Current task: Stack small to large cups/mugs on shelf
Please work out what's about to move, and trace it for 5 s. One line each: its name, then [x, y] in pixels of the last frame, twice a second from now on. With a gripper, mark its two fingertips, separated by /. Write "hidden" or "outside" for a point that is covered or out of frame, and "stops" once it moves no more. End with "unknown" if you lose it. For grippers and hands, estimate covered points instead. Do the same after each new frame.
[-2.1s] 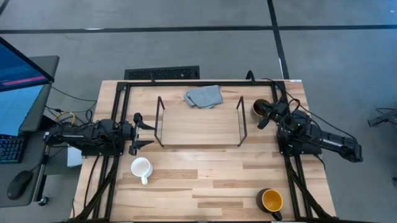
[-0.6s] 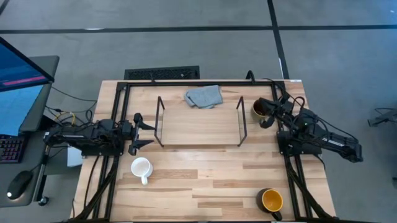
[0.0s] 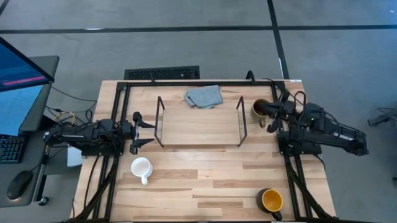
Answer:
robot's right gripper: [258, 103]/[259, 102] [261, 96]/[262, 95] [274, 102]/[275, 101] [270, 103]/[272, 102] [266, 106]/[270, 100] [268, 102]/[274, 97] [265, 98]/[270, 94] [269, 105]/[274, 101] [265, 104]/[269, 100] [261, 103]/[265, 100] [263, 103]/[264, 102]

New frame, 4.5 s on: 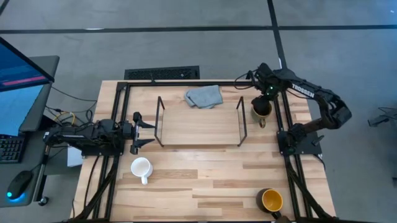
beige mug with brown interior: [261, 111] [261, 111] [261, 111] [262, 107] [259, 96] [248, 93] [235, 102] [224, 116] [223, 119] [221, 122] [221, 122]
robot's right gripper: [261, 103]/[265, 100] [263, 103]/[264, 102] [264, 104]/[265, 104] [267, 101]/[268, 100] [263, 88]/[264, 87] [258, 82]/[259, 81] [237, 93]/[237, 92] [228, 107]/[229, 106] [225, 115]/[226, 114] stops

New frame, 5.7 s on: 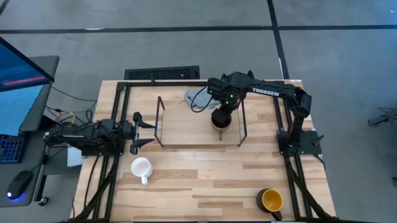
robot's right gripper: [225, 114]/[226, 114] [225, 115]/[226, 113] [225, 115]/[226, 113] [224, 116]/[226, 114] [224, 116]/[226, 114] [224, 117]/[226, 114] [223, 118]/[227, 113] [223, 119]/[228, 112] [225, 118]/[231, 111] [224, 114]/[229, 107] [223, 97]/[228, 88]

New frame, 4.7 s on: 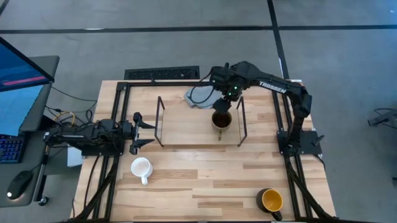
robot's right gripper: [223, 107]/[229, 100] [233, 90]/[239, 82] [256, 114]/[259, 103] [261, 144]/[260, 133] [269, 181]/[263, 170] [269, 199]/[263, 188] [269, 198]/[263, 187] [266, 201]/[262, 189] [265, 200]/[261, 189] [265, 198]/[261, 187] [269, 197]/[265, 186]

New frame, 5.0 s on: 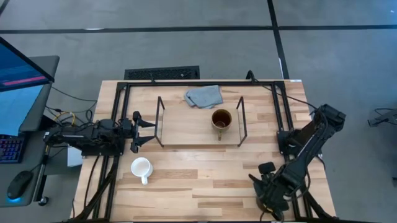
black mug with yellow interior: [270, 202] [270, 203] [271, 204] [271, 205] [269, 204] [265, 195] [252, 175] [227, 140] [207, 119] [199, 120] [193, 120]
robot's right gripper: [269, 197]/[265, 186] [275, 200]/[272, 190] [274, 197]/[272, 193] [271, 195]/[271, 192] [268, 193]/[268, 192] [269, 184]/[269, 183] [251, 166]/[252, 164] [228, 128]/[228, 127] [207, 107]/[207, 106] [194, 107]/[194, 106] [194, 110]/[194, 109]

